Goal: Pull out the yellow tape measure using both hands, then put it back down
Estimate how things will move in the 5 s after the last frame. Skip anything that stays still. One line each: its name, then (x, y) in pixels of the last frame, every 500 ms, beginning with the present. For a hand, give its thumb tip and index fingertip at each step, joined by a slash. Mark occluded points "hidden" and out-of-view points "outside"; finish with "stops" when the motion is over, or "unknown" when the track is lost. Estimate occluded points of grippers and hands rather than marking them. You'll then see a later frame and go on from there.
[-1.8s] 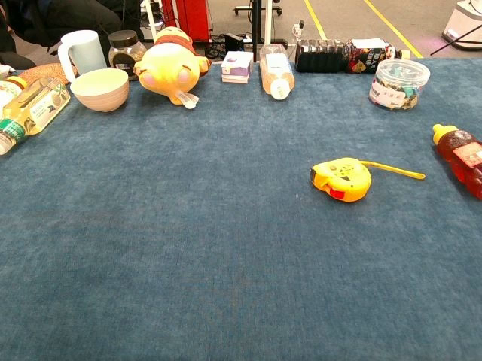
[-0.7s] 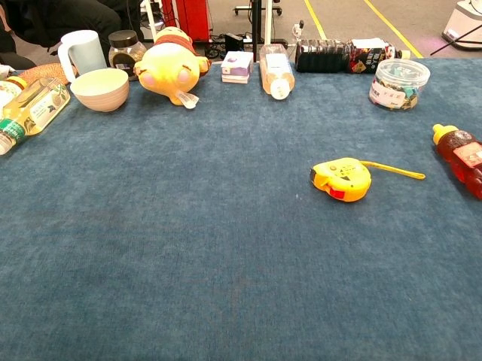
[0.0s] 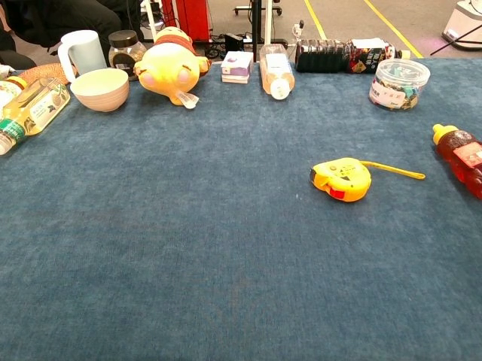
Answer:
yellow tape measure: (342, 179) (342, 179) (342, 179) (342, 179) (342, 179) (339, 163) (336, 145) (335, 137) (332, 135) stops
left robot hand: outside outside outside outside outside outside outside outside (47, 115)/(59, 94) (101, 125)/(116, 104) (173, 141)/(191, 122)
right robot hand: outside outside (350, 183)/(328, 144) (352, 190)/(331, 153) (354, 196)/(334, 160) (343, 181)/(329, 144) (338, 164)/(326, 125) (338, 158)/(324, 116) (337, 157)/(319, 113) (335, 160)/(314, 114) (335, 160)/(313, 114)

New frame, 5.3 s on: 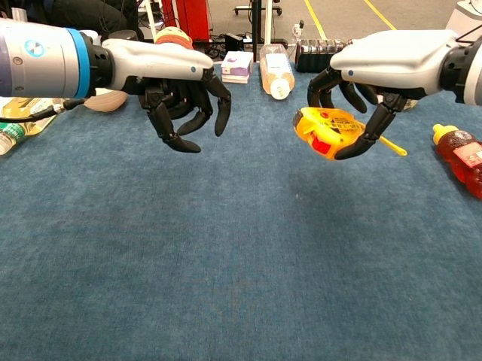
yellow tape measure: (330, 132) (320, 135) (309, 141) (308, 140) (308, 141) (302, 142) (294, 141) (288, 144) stops
left robot hand: (199, 150)/(218, 135) (203, 142)/(232, 123) (206, 123)/(239, 107) (204, 128)/(243, 109) (207, 129)/(245, 109) (217, 129)/(245, 117) (230, 129)/(258, 116) (235, 128)/(261, 116) (236, 134)/(260, 122) (235, 137)/(258, 124) (237, 137)/(255, 126)
right robot hand: (336, 156)/(314, 110) (330, 160)/(304, 113) (317, 165)/(292, 119) (315, 164)/(292, 118) (314, 165)/(292, 120) (308, 165)/(287, 119) (299, 165)/(279, 118) (294, 169)/(273, 122) (293, 168)/(272, 121) stops

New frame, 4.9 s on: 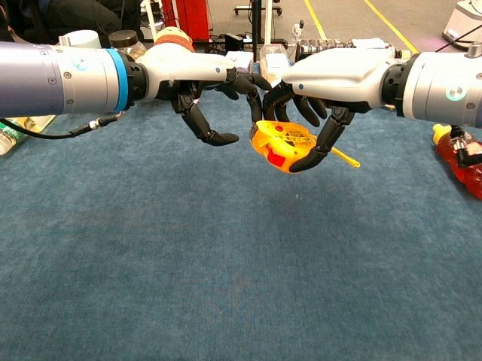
yellow tape measure: (284, 145) (285, 147) (285, 147) (291, 147) (309, 149) (331, 152) (352, 150) (364, 150) (377, 150) (380, 151) (369, 148)
left robot hand: (237, 138)/(258, 125) (238, 134)/(242, 130) (238, 136)/(241, 132) (234, 135)/(236, 132) (208, 136)/(211, 132) (170, 136)/(175, 130) (125, 133)/(130, 128) (83, 134)/(87, 129) (43, 135)/(48, 129) (25, 134)/(29, 128) (73, 137)/(77, 132)
right robot hand: (290, 169)/(269, 123) (291, 171)/(270, 124) (291, 171)/(270, 125) (296, 170)/(275, 124) (315, 171)/(291, 126) (337, 174)/(312, 129) (361, 173)/(335, 128) (374, 172)/(346, 128) (386, 171)/(359, 128) (388, 174)/(361, 129) (378, 170)/(351, 126)

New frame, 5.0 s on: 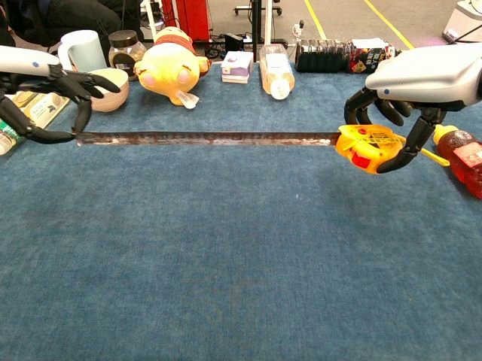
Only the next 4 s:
yellow tape measure: (369, 148) (348, 145) (345, 144) (351, 152) (359, 169) (362, 176) stops
left robot hand: (73, 137)/(77, 132) (155, 140)/(159, 135) (186, 139)/(201, 123) (161, 116)/(196, 83) (103, 88)/(141, 52) (72, 86)/(111, 50) outside outside outside
right robot hand: (378, 170)/(351, 126) (355, 168)/(331, 123) (352, 167)/(329, 122) (358, 174)/(336, 131) (367, 186)/(341, 146) (383, 167)/(359, 131) (407, 111)/(404, 84) (434, 83)/(447, 63) outside

